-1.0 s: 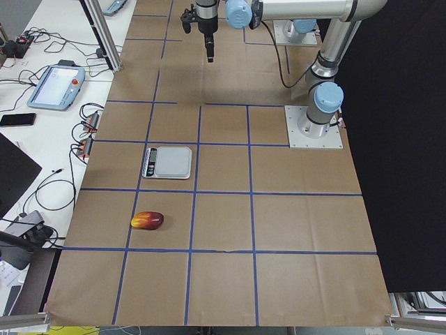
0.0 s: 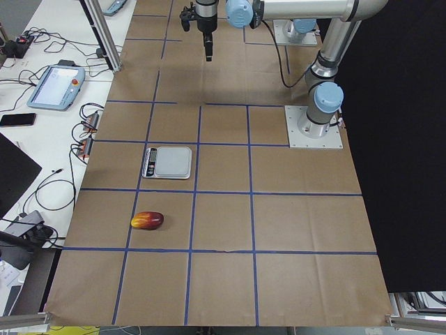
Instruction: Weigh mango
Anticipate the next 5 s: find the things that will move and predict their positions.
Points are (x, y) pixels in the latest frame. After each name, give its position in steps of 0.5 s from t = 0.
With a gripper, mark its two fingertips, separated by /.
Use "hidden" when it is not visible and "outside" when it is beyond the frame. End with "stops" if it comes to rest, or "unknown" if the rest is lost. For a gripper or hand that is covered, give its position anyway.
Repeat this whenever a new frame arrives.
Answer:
red and yellow mango: (147, 221) (147, 221) (147, 221) (147, 221) (147, 221) (147, 221) (147, 220) (146, 219) (152, 205) (163, 172) (164, 161)
black robot gripper: (209, 61)/(209, 53) (190, 103)/(191, 93) (171, 145)/(172, 133) (157, 179)/(158, 166) (147, 206)/(148, 191) (137, 232)/(139, 216) (139, 232)/(141, 216) (142, 231)/(144, 216) (149, 215)/(151, 202) (162, 181)/(163, 169) (164, 169)/(165, 158)

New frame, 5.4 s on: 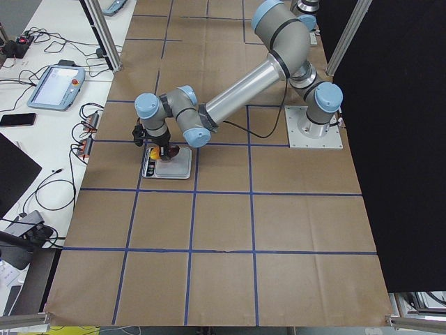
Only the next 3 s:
black robot gripper: (165, 160)/(166, 149) (166, 152)/(167, 140) (167, 140)/(168, 128) (183, 87)/(183, 78) (194, 68)/(194, 60) (204, 63)/(204, 55) (212, 59)/(212, 51)

